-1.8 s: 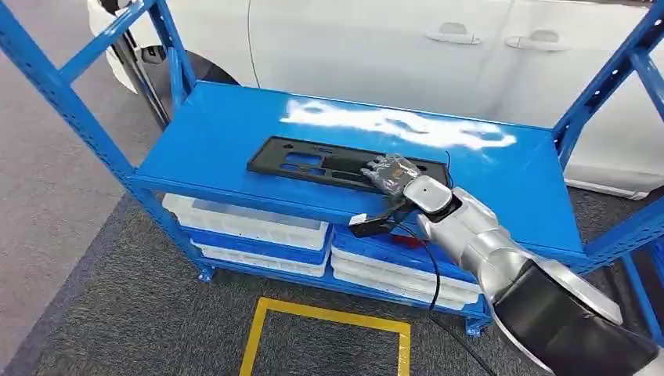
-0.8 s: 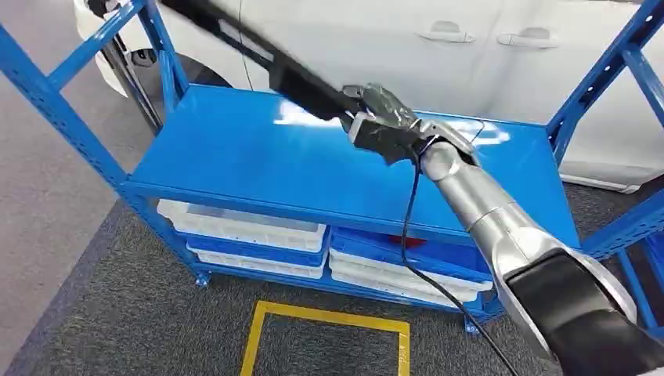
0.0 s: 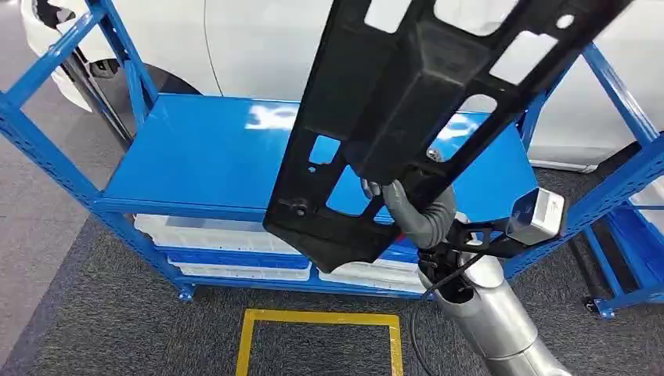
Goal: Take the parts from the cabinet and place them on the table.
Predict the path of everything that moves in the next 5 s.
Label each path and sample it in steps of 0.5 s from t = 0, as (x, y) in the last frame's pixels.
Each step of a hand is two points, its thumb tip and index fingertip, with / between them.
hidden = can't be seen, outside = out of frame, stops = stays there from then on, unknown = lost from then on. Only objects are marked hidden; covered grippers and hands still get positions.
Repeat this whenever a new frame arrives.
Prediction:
black plastic license plate holder: (423, 83) (456, 74) (459, 71) (463, 65) (468, 68) (472, 73) (476, 76) (480, 78) (488, 76) (495, 72) (511, 67)
right robot hand: (391, 184)/(375, 190) (418, 162)/(402, 170) (421, 160)/(404, 168) (424, 154)/(407, 162) (428, 157)/(410, 165) (431, 159)/(414, 167) (434, 160)/(416, 168) (438, 162)/(419, 171) (443, 159)/(425, 169) (449, 155)/(430, 165) (466, 147)/(450, 158)

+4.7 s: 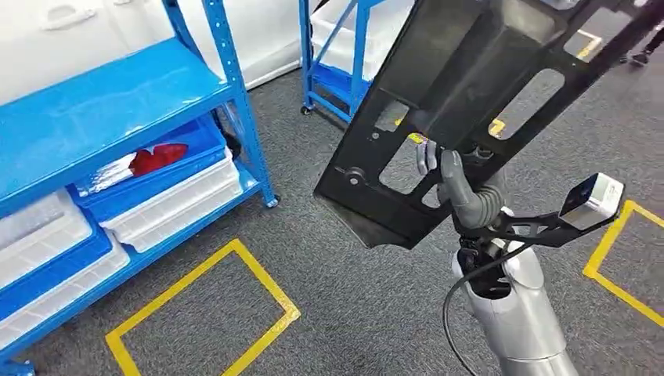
black plastic license plate holder: (497, 71) (521, 65) (571, 112) (611, 164) (643, 219) (632, 218) (590, 180) (551, 156) (569, 172) (584, 185) (587, 187)
right robot hand: (450, 154)/(432, 164) (477, 143)/(462, 154) (535, 177)/(516, 186) (585, 218)/(562, 227) (630, 266)/(604, 272) (619, 260)/(593, 266) (569, 218)/(546, 226) (525, 192)/(503, 200) (533, 215)/(513, 226) (540, 234)/(522, 247) (545, 237)/(528, 250)

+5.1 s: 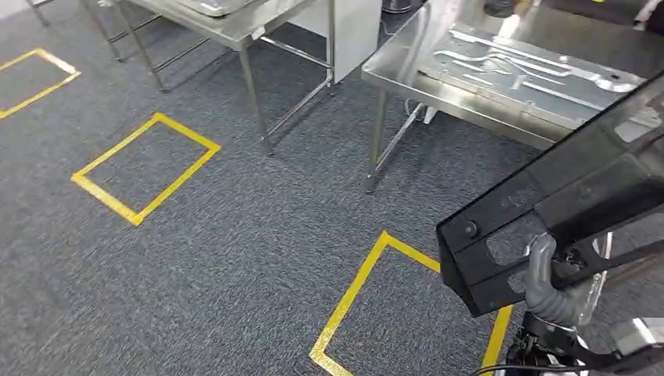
black plastic license plate holder: (587, 187) (569, 160) (566, 164) (563, 162) (559, 158) (554, 154) (546, 141) (539, 130) (538, 138) (533, 139) (538, 143)
right robot hand: (546, 238)/(529, 250) (521, 213)/(510, 223) (521, 219)/(509, 212) (519, 217)/(510, 223) (516, 213)/(508, 222) (513, 209)/(505, 218) (511, 198)/(502, 208) (503, 191)/(494, 203) (495, 199)/(494, 210) (490, 199)/(490, 211) (495, 206)/(495, 216)

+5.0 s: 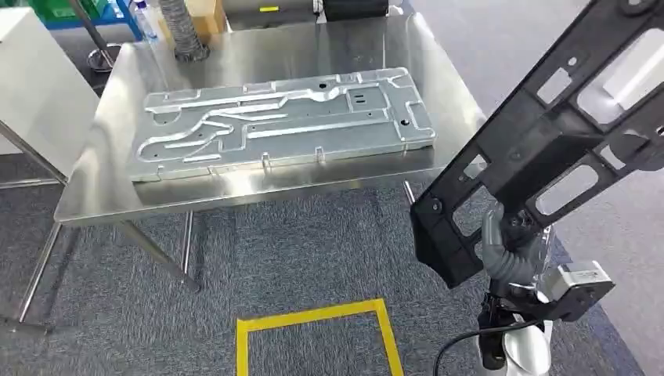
black plastic license plate holder: (538, 143) (519, 122) (405, 75) (303, 106) (334, 152) (359, 164) (350, 150) (340, 138) (318, 118) (308, 93) (298, 68)
right robot hand: (495, 206)/(495, 216) (480, 182)/(485, 193) (390, 112)/(409, 92) (342, 117)/(332, 100) (367, 166)/(353, 131) (368, 177)/(352, 125) (359, 174)/(339, 125) (373, 167)/(357, 120) (371, 154)/(358, 106) (375, 145)/(367, 96) (379, 135)/(376, 87)

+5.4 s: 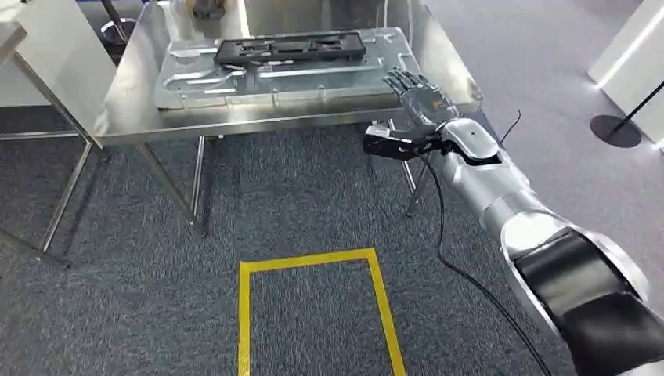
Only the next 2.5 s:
black plastic license plate holder: (290, 49) (295, 32) (299, 16) (301, 2) (316, 4) (326, 1)
right robot hand: (382, 128)/(384, 79) (379, 139)/(378, 93) (376, 149)/(371, 106) (376, 168)/(366, 135) outside outside

